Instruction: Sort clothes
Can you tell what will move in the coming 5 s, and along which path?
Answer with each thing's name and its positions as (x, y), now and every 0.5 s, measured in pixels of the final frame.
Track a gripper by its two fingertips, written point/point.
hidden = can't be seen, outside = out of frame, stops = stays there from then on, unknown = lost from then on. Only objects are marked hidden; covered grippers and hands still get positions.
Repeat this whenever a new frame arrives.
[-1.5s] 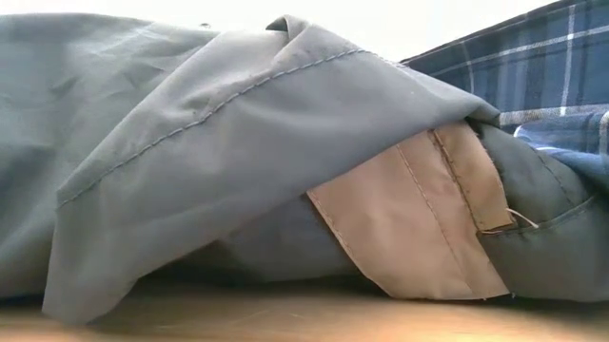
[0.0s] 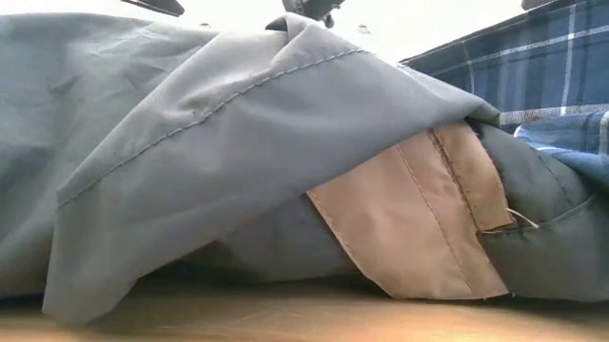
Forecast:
left gripper: outside outside outside outside outside outside outside outside outside (152, 71)/(190, 66) (168, 73)/(203, 68)

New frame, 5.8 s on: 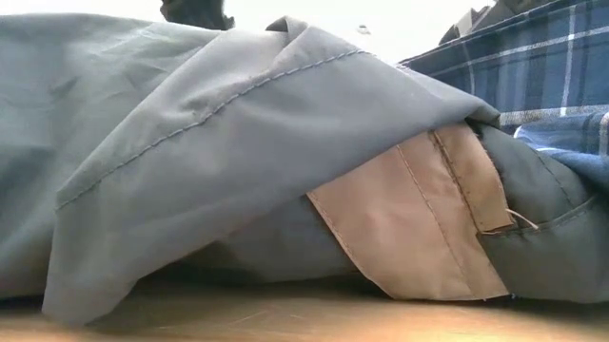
light teal garment: hidden hidden hidden hidden hidden (366, 43) (335, 35) (290, 27) (276, 24) (285, 24) (285, 26)
blue plaid shirt: (538, 85) (538, 85) (538, 85) (538, 85) (538, 85) (538, 85) (538, 85) (538, 85) (544, 91) (546, 94) (547, 96)
left gripper: (209, 76)/(238, 71) (267, 84)/(291, 77) (275, 97)/(297, 93) (295, 109)/(306, 106) (295, 109)/(304, 106) outside outside outside outside outside outside
right gripper: (428, 100)/(447, 106) (430, 105)/(442, 108) (430, 105)/(442, 108) (430, 105)/(442, 108) (433, 106)/(444, 110) outside outside outside (426, 43)/(434, 46) (438, 62)/(447, 62) (442, 70)/(451, 70)

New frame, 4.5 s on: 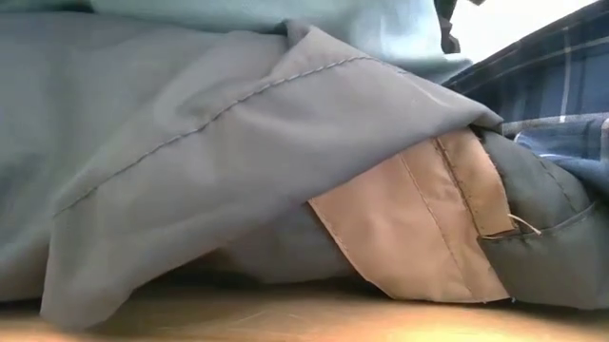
light teal garment: (285, 24) (285, 26) (278, 32) (284, 40) (293, 48) (302, 66) (304, 84) (304, 85) (304, 85) (304, 85) (306, 91)
blue plaid shirt: (546, 94) (547, 96) (552, 109) (556, 117) (559, 124) (561, 133) hidden hidden hidden hidden hidden
gray garment with tan trim: (271, 175) (272, 176) (274, 183) (274, 186) (274, 187) (274, 190) stops
right gripper: (438, 62)/(447, 62) (442, 70)/(451, 70) (450, 94)/(460, 94) outside outside outside outside outside outside outside outside

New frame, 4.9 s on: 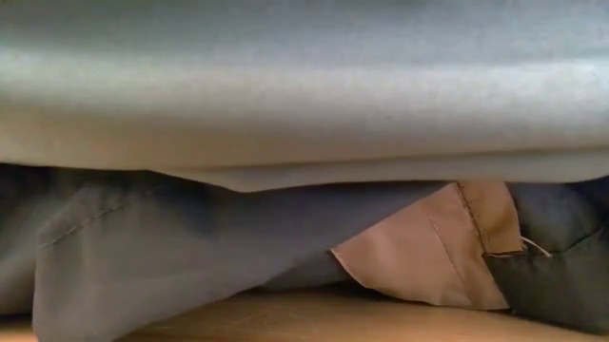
light teal garment: (304, 88) (312, 100) (314, 90) (330, 76) (347, 61) (357, 52) (357, 52) (360, 53) (362, 62) (365, 45) (361, 35)

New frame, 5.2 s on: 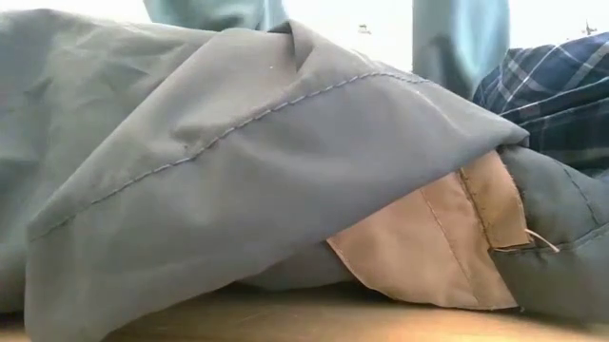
light teal garment: (357, 33) (362, 33) (367, 37) (377, 42) (386, 46) (394, 51) (380, 55) (383, 54) (395, 55) (408, 55) (414, 55)
blue plaid shirt: (552, 105) (552, 105) (555, 107) (560, 117) (564, 132) hidden hidden hidden hidden hidden hidden

